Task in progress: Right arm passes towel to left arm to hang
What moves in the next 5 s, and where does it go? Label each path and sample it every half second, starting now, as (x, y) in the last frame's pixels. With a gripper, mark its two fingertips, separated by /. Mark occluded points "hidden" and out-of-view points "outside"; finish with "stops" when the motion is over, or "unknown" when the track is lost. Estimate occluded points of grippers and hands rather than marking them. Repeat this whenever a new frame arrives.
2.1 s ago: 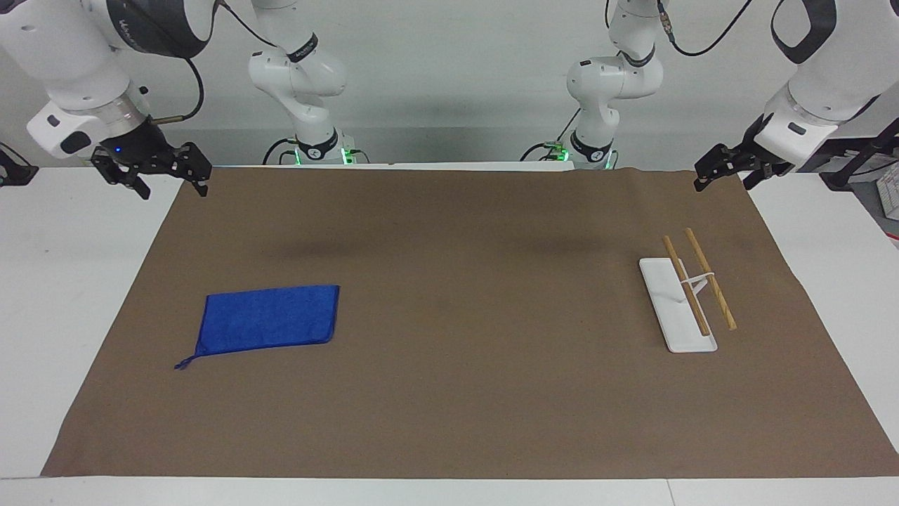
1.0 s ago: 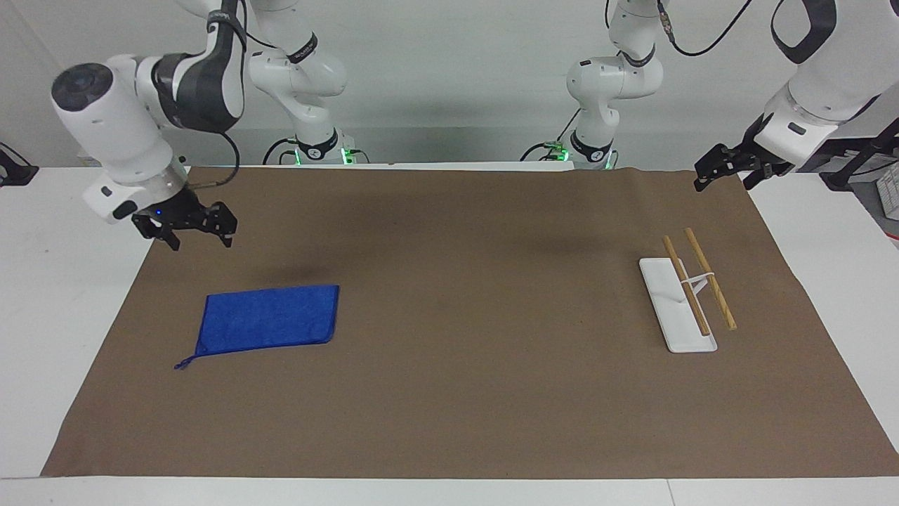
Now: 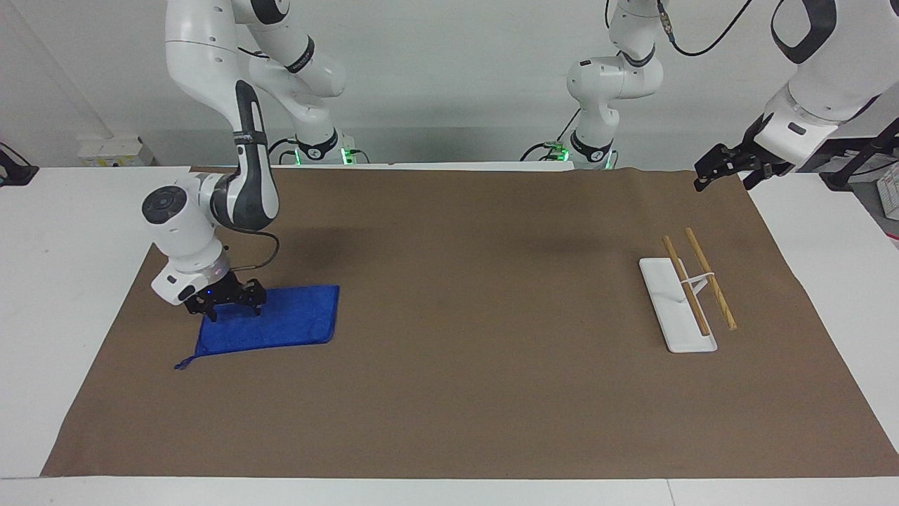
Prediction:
blue towel: (268, 318) (268, 318) (271, 317) (287, 315) (326, 288) (444, 249) (513, 224) (541, 209) stops
robot's left gripper: (701, 187)/(746, 185) (701, 187)/(746, 185) (701, 187)/(746, 185) (701, 187)/(746, 185) (701, 187)/(746, 185) (701, 187)/(746, 185) (697, 189)/(740, 181) (689, 229)/(690, 198) (642, 241)/(621, 205) (607, 245)/(585, 211) (585, 241)/(568, 212)
robot's right gripper: (216, 320)/(257, 314) (226, 321)/(256, 316) (242, 320)/(248, 319) (258, 309)/(260, 309) (331, 264)/(333, 265) (430, 231)/(432, 232) (510, 204)/(511, 205) (526, 188)/(527, 190) stops

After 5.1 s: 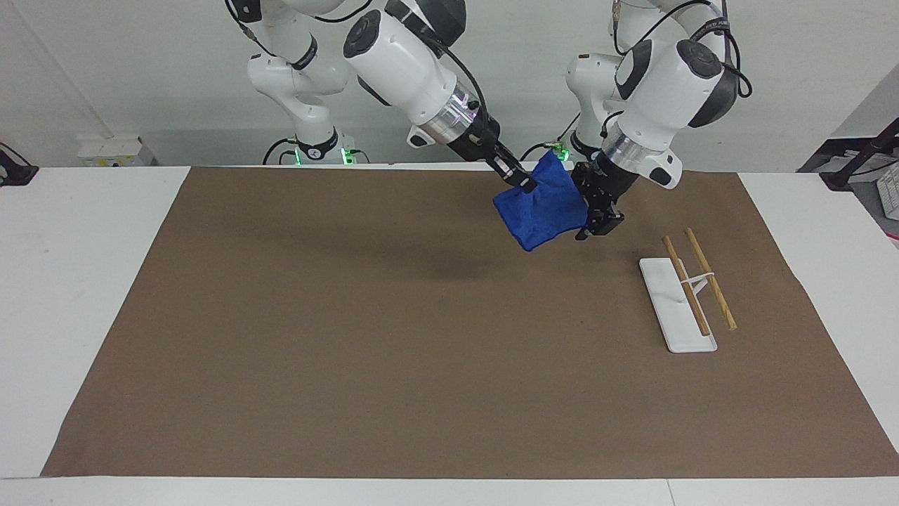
blue towel: (542, 205) (541, 205) (541, 212) (545, 248) (585, 261) (614, 258) (638, 257) (665, 264) (682, 274) (697, 283) (713, 294)
robot's left gripper: (581, 239)/(567, 215) (571, 228)/(571, 227) (573, 229)/(572, 228) (585, 238)/(585, 237) (627, 247)/(627, 247) (659, 251)/(660, 251) (663, 248)/(664, 248) (694, 253)/(694, 253) (716, 262)/(717, 262) (730, 270)/(731, 270) (752, 285)/(754, 286)
robot's right gripper: (532, 185)/(533, 187) (532, 185)/(533, 187) (531, 184)/(533, 188) (511, 181)/(530, 198) (414, 221)/(455, 232) (254, 228)/(306, 232) (172, 193)/(227, 197) (146, 190)/(202, 189) stops

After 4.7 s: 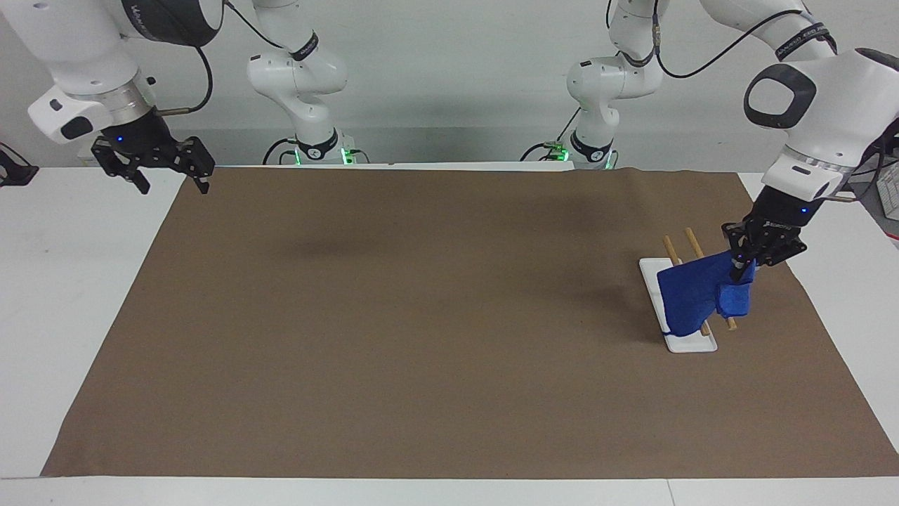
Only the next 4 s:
blue towel: (704, 291) (721, 297) (725, 307) (727, 297) (720, 294) (721, 294) (707, 301) (700, 305) (700, 305)
robot's left gripper: (738, 278)/(739, 278) (761, 292)/(762, 293) (766, 306)/(768, 307) (779, 275)/(780, 276) (759, 261)/(760, 261) (775, 265)/(776, 266) (763, 255)/(785, 261) (745, 249)/(785, 250) (707, 208)/(752, 205)

